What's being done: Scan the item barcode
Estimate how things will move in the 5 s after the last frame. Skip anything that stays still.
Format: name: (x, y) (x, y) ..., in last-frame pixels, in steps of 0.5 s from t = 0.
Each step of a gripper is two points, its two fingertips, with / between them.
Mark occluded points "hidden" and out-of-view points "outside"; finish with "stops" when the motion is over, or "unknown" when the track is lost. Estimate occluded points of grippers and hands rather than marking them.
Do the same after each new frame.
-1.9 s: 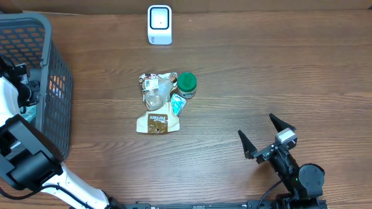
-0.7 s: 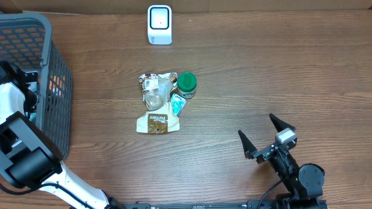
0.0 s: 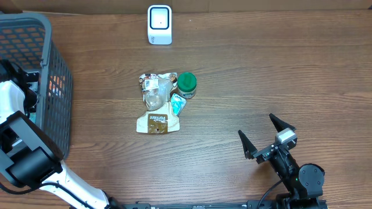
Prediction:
large teal wipes packet: (35, 109) (34, 107) (34, 107) (34, 107) (34, 108) (35, 109) (35, 109) (32, 102) (92, 44) hidden hidden
small orange tissue pack: (56, 85) (58, 84) (59, 82) (59, 82) (59, 82) (59, 82) (59, 82) (59, 82) hidden (64, 82) (64, 82)
left gripper: (31, 102)/(35, 103) (17, 90)/(22, 92) outside (22, 96)/(33, 101) (27, 101)/(38, 105) (31, 103)/(38, 106) (32, 103)/(36, 105) (28, 96)/(32, 98) (83, 51)/(89, 52) (182, 74)/(187, 77) (200, 92)/(205, 95)

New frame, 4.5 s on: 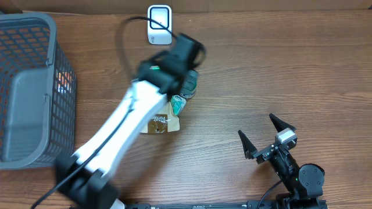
left gripper: (182, 74)/(187, 77) (200, 92)/(205, 95) (209, 95)/(215, 99) (191, 57)/(202, 64) (61, 32)/(76, 32) (51, 38)/(66, 36) (25, 50)/(39, 45) (20, 61)/(32, 56) (32, 72)/(43, 68) (43, 79)/(54, 77) (48, 81)/(59, 79)

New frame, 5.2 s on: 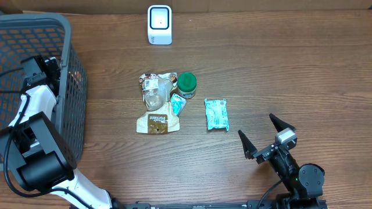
grey plastic basket: (40, 90) (40, 90) (40, 90) (40, 90) (40, 90) (40, 90) (40, 90) (40, 90) (38, 90) (31, 93) (21, 96)
small orange tissue pack: hidden hidden (51, 78) (35, 69) (81, 70) (163, 87) (187, 103) (192, 111) stops
left gripper: (48, 80)/(60, 78) (46, 82)/(56, 80) (43, 83)/(53, 81) (27, 75)/(37, 72) (68, 75)/(74, 80) (154, 87)/(156, 95) (180, 99)/(182, 108) (156, 96)/(163, 103) (95, 82)/(107, 84) (57, 86)/(68, 86) (36, 90)/(44, 88)

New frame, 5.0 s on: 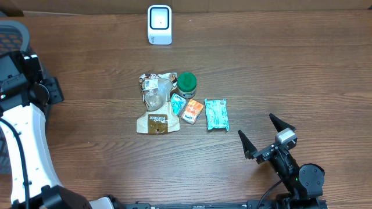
left gripper: (36, 90)/(44, 88) (31, 83)/(39, 81) (28, 80)/(40, 79) (60, 85)/(73, 85) (63, 88)/(76, 88) stops
right gripper: (239, 131)/(270, 114) (239, 131)/(270, 114) (239, 131)/(270, 114) (239, 131)/(270, 114) (239, 131)/(270, 114) (238, 131)/(270, 112) (237, 125)/(267, 105) (232, 108)/(235, 98) (215, 109)/(210, 102) (206, 117)/(205, 109) (206, 122)/(207, 114)

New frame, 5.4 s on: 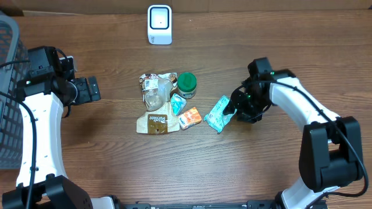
large teal wipes packet: (220, 114) (218, 114) (216, 114) (214, 113) (210, 114) (207, 114) (215, 100) (208, 71) (197, 41) (186, 10) hidden
small orange tissue pack: (189, 118) (188, 118) (187, 117) (185, 117) (182, 118) stops
right gripper: (228, 116)/(223, 113) (226, 113)/(223, 110) (225, 110)/(222, 108) (224, 107)/(221, 105) (217, 109)/(214, 108) (212, 111)/(209, 109) (221, 96)/(219, 94) (214, 69)/(212, 66) (203, 40)/(201, 37) (191, 10)/(189, 7) (167, 3)/(164, 1)

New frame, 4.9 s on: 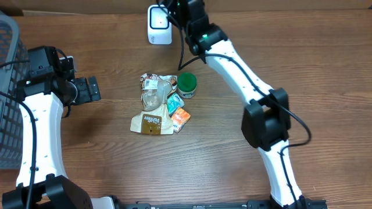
large teal wipes packet: hidden hidden (162, 9) (177, 1) (251, 33) (258, 66) (254, 85) (254, 91) (253, 92) stops
right gripper: (169, 3)/(166, 1) (163, 5)/(161, 3) (164, 12)/(162, 9) (182, 7)/(180, 3) (260, 31)/(258, 28) (266, 65)/(264, 63) (262, 85)/(260, 83) (261, 90)/(259, 88) (260, 92)/(258, 90) (262, 94)/(258, 91) (264, 97)/(259, 93)

